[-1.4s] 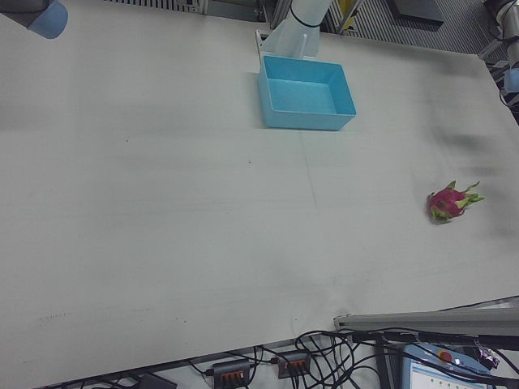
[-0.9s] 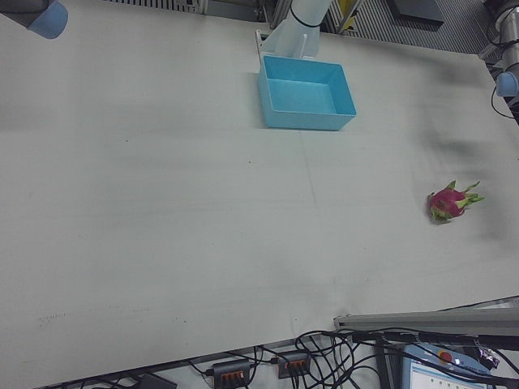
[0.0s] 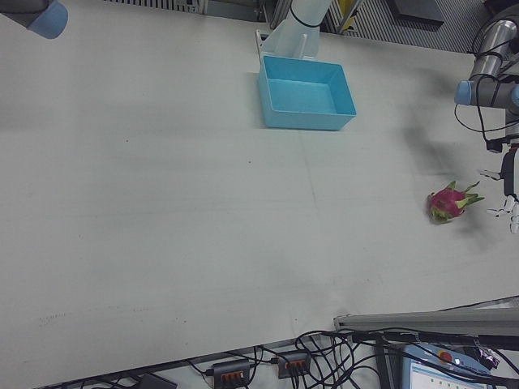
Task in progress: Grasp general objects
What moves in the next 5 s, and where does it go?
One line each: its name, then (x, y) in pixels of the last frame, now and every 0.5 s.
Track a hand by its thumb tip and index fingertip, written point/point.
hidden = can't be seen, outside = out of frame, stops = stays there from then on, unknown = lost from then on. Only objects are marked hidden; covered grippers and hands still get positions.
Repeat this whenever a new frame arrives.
pink dragon fruit: (451, 203) (451, 203) (451, 203) (451, 203) (451, 203) (452, 203) (452, 203) (447, 199) (442, 196) (424, 173) (384, 119)
five-fingered robot hand: (479, 172)/(488, 211) (466, 171)/(470, 213) (454, 171)/(456, 214) (446, 172)/(445, 213) (438, 173)/(439, 213) (435, 175)/(441, 213) (431, 176)/(442, 212) (432, 175)/(438, 208) (432, 173)/(433, 204) (419, 153)/(415, 175) (386, 104)/(375, 108)

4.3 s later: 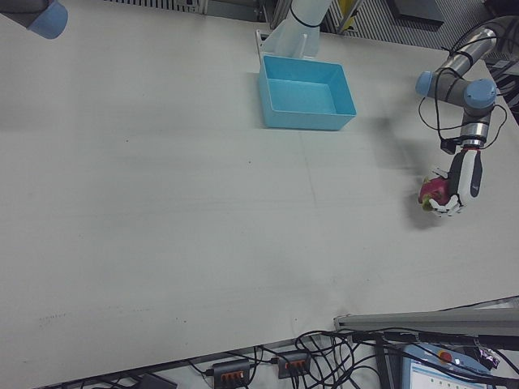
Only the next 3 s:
pink dragon fruit: (440, 194) (400, 140) (360, 85) (330, 45) (319, 56) (312, 79) (307, 94)
five-fingered robot hand: (432, 173)/(431, 201) (399, 123)/(391, 134) (366, 73)/(351, 67) (339, 32)/(321, 19) (329, 29)/(310, 28) (322, 34)/(303, 50) (317, 38)/(298, 64)

